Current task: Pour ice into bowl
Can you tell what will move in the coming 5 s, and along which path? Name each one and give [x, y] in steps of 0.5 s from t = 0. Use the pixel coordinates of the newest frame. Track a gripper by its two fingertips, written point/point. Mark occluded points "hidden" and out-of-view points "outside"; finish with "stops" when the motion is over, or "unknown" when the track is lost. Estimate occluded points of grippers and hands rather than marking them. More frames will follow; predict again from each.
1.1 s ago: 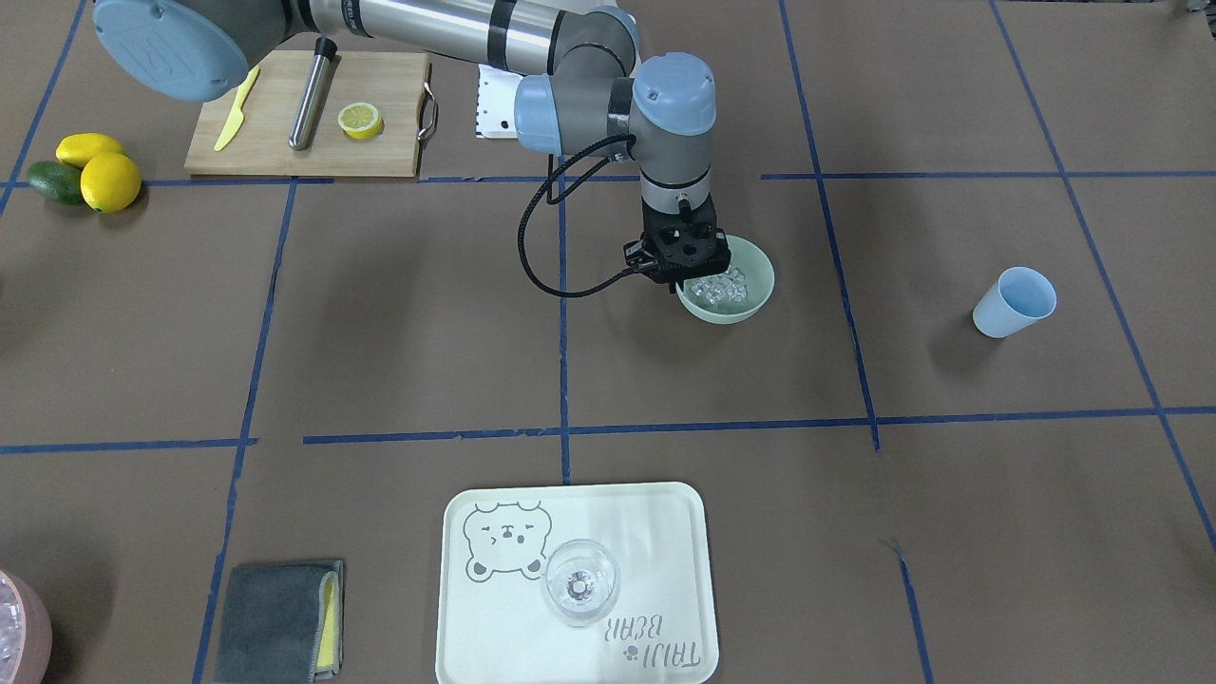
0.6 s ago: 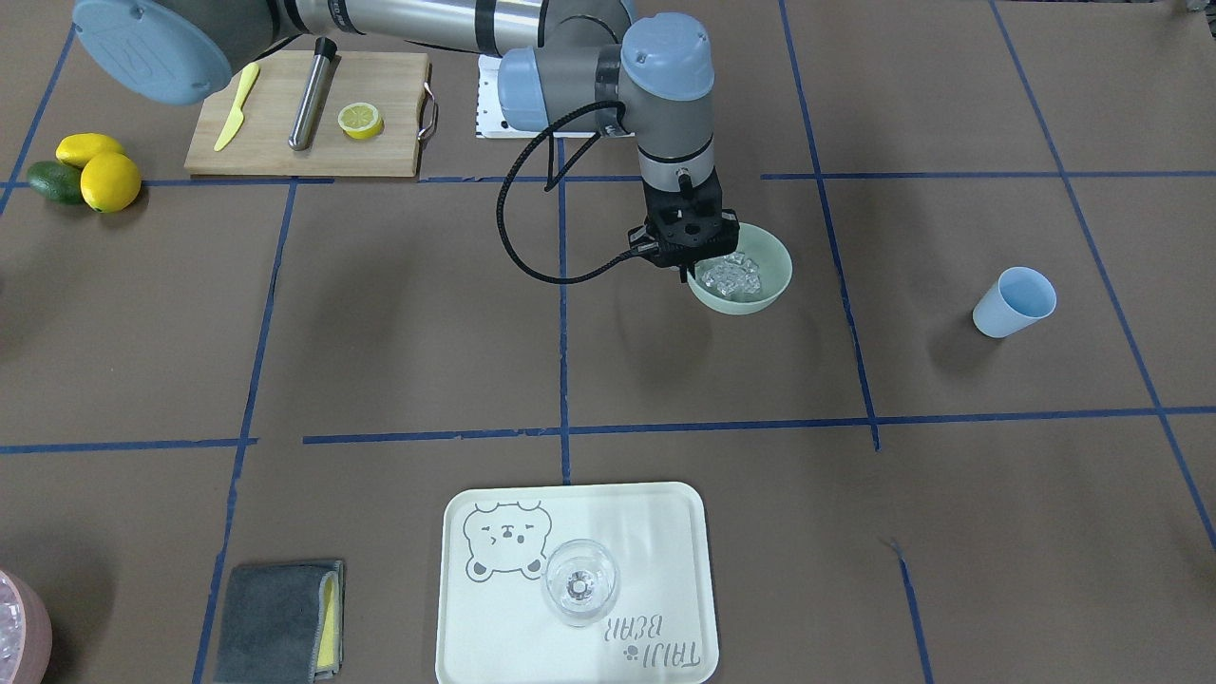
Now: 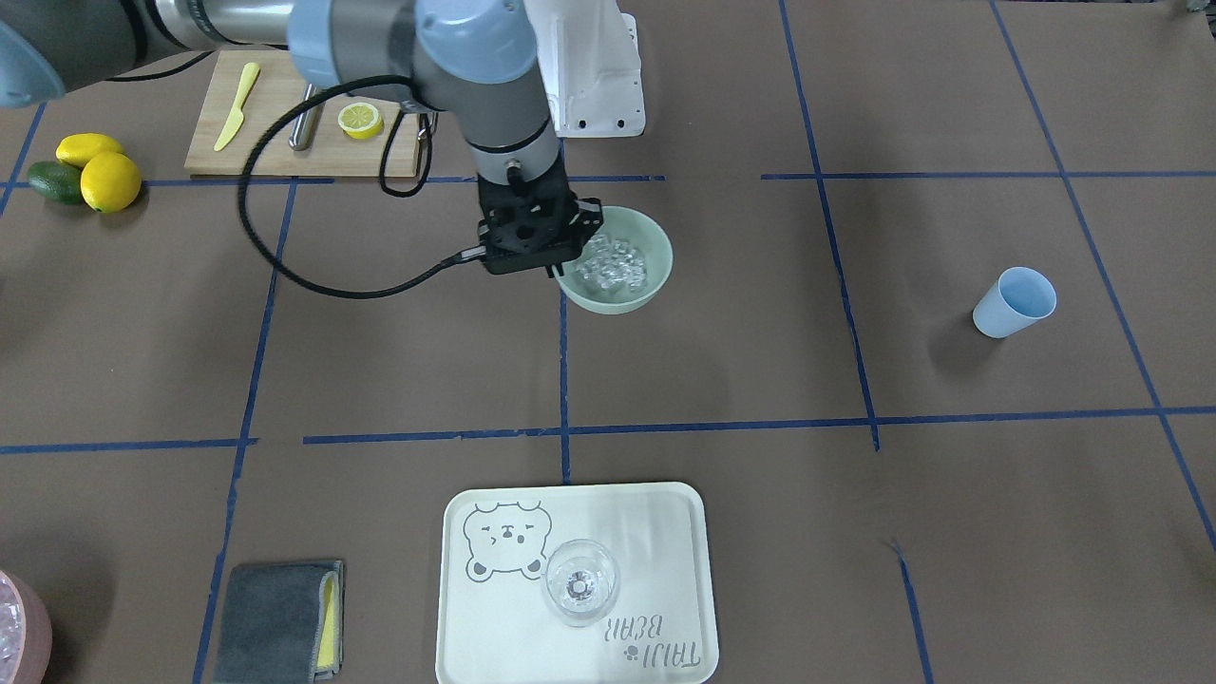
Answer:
green bowl with ice: [614, 258] [405, 272] [252, 283] [205, 290] [158, 296] [125, 301] stops
robot's right gripper: [556, 274]/[552, 275] [350, 297]/[346, 298] [163, 297]/[159, 298] [97, 293]/[93, 294] [86, 313]/[82, 315] [90, 314]/[71, 320] [30, 320]/outside outside outside outside outside

